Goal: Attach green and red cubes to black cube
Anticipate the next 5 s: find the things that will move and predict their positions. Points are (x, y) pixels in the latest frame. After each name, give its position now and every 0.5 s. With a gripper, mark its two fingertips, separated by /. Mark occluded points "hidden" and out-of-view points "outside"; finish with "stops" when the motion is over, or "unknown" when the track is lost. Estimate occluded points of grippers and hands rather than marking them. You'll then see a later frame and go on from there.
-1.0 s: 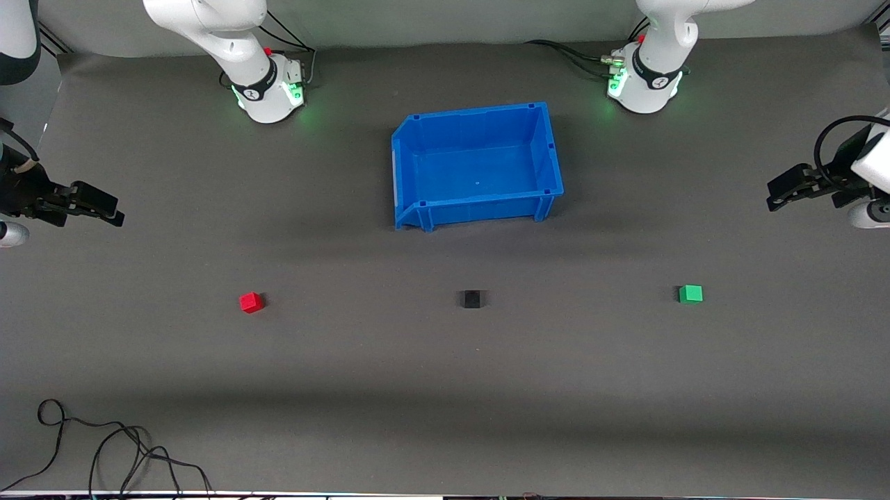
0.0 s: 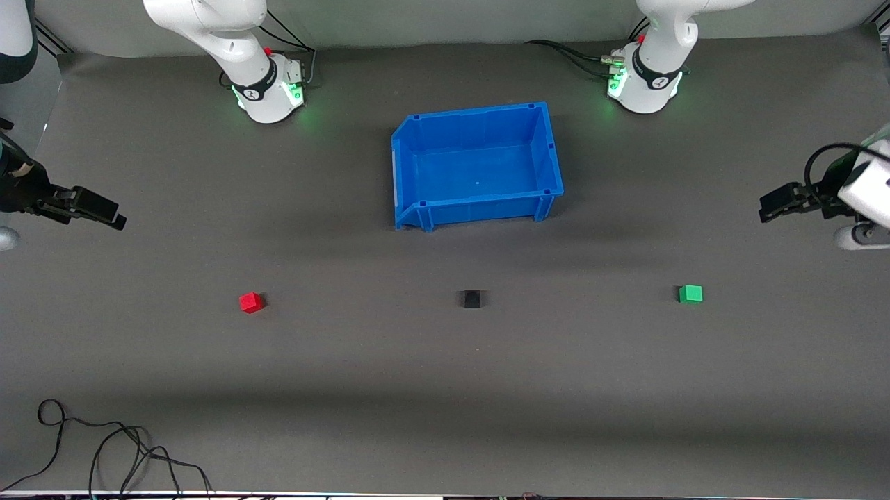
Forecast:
red cube: (252, 301) (252, 301) (252, 301) (252, 301) (252, 301) (252, 301) (252, 303) (248, 309) (265, 316) (285, 323) (378, 322)
green cube: (691, 294) (691, 294) (691, 294) (691, 294) (691, 294) (691, 294) (691, 294) (691, 294) (679, 301) (666, 308) (587, 303)
robot's left gripper: (764, 218)/(821, 214) (754, 244)/(805, 234) (765, 274)/(800, 247) (737, 300)/(748, 263) (718, 308)/(717, 273) (705, 309)/(704, 275) (703, 310)/(702, 279) (698, 309)/(697, 284) (698, 307)/(698, 293) (671, 319)/(669, 304) (592, 313)/(591, 298)
robot's right gripper: (73, 219)/(122, 225) (114, 211)/(129, 252) (155, 238)/(159, 284) (201, 275)/(202, 317) (229, 285)/(234, 320) (241, 290)/(247, 323) (248, 296)/(252, 316) (246, 306)/(249, 319) (246, 312)/(248, 327) (284, 318)/(286, 334) (374, 318)/(375, 334)

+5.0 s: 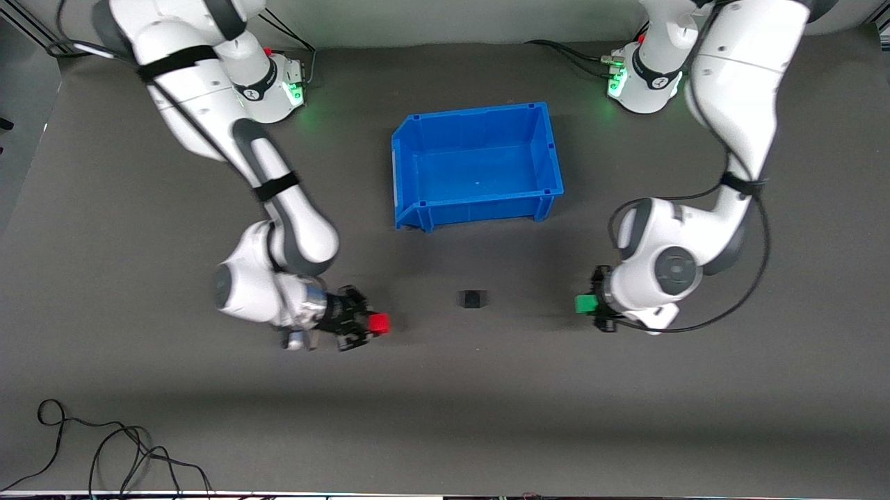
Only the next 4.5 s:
red cube: (378, 322) (426, 305) (439, 301) (451, 297) stops
green cube: (587, 303) (528, 305) (509, 303) (491, 300) stops
robot's left gripper: (592, 313)/(591, 298) (532, 315)/(530, 300) (503, 308)/(501, 294) (495, 309)/(493, 295) (496, 314)/(493, 292) (526, 333)/(525, 294) (640, 325)/(655, 284) (744, 276)/(783, 251) (772, 246)/(826, 242) (786, 236)/(846, 233)
robot's right gripper: (374, 318)/(375, 334) (423, 301)/(424, 317) (440, 296)/(441, 311) (449, 293)/(449, 308) (451, 287)/(452, 315) (422, 305)/(425, 343) (338, 307)/(357, 342) (240, 274)/(276, 302) (137, 252)/(186, 264) (54, 236)/(111, 233)

